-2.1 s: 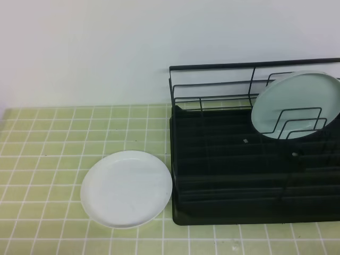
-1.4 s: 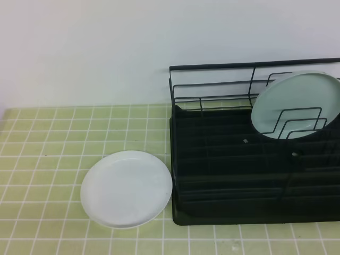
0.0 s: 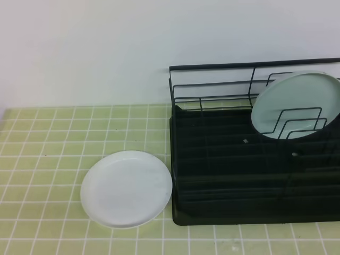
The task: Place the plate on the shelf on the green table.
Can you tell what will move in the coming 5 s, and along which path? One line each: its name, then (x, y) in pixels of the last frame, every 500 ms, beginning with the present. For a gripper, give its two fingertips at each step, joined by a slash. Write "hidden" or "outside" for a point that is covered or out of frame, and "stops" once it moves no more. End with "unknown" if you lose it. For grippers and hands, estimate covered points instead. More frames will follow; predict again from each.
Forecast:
white plate: (126, 189) (126, 189) (126, 189) (126, 189) (126, 189) (126, 189) (130, 189) (115, 192) (98, 123) (221, 69) (333, 125)
left gripper: outside outside (20, 175)/(6, 168) (78, 164)/(72, 176) (90, 161)/(83, 176) (107, 172)/(96, 187) (104, 174)/(100, 180) (92, 163)/(89, 168) (58, 105)/(56, 110) (135, 38)/(131, 44) (250, 60)/(241, 58)

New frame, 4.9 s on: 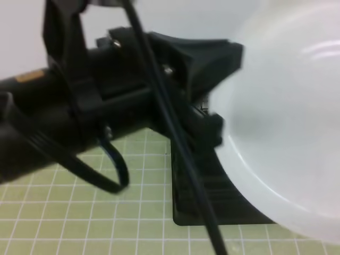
white plate: (332, 118) (339, 167) (339, 175) (339, 80) (339, 43) (331, 69) (311, 67) (308, 79) (306, 87) (304, 99) (304, 105)
left gripper: (242, 54)/(234, 54) (296, 94)/(283, 82) (336, 125)/(311, 87) (281, 71)/(235, 37) (128, 44)/(85, 47) (27, 102)/(5, 106) (16, 118)/(4, 116) (13, 120)/(3, 117) (16, 120)/(7, 116) (20, 119)/(11, 116) (21, 119)/(11, 116)
right gripper: outside outside outside outside outside outside (313, 50)/(316, 41) (311, 64)/(312, 56) (306, 72)/(308, 64) (301, 80)/(302, 70) (295, 76)/(297, 61)

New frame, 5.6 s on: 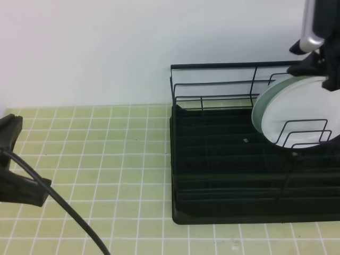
white plate: (304, 113) (304, 113) (304, 115) (304, 122) (303, 122) stops
right gripper: (287, 71)/(290, 50) outside outside outside outside outside (325, 105)/(318, 99) (324, 102)/(316, 96) (322, 100)/(315, 93) (321, 97)/(313, 90) (324, 114)/(317, 108)

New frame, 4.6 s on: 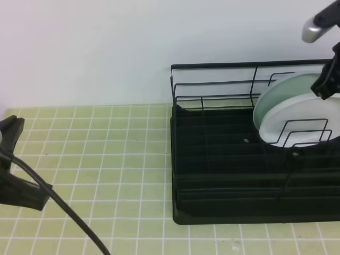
white plate: (303, 120) (303, 119) (301, 114) stops
right gripper: (321, 97)/(313, 89) (324, 117)/(318, 110) (313, 101)/(308, 94) (315, 90)/(310, 83) (326, 50)/(321, 42) outside outside outside outside outside outside

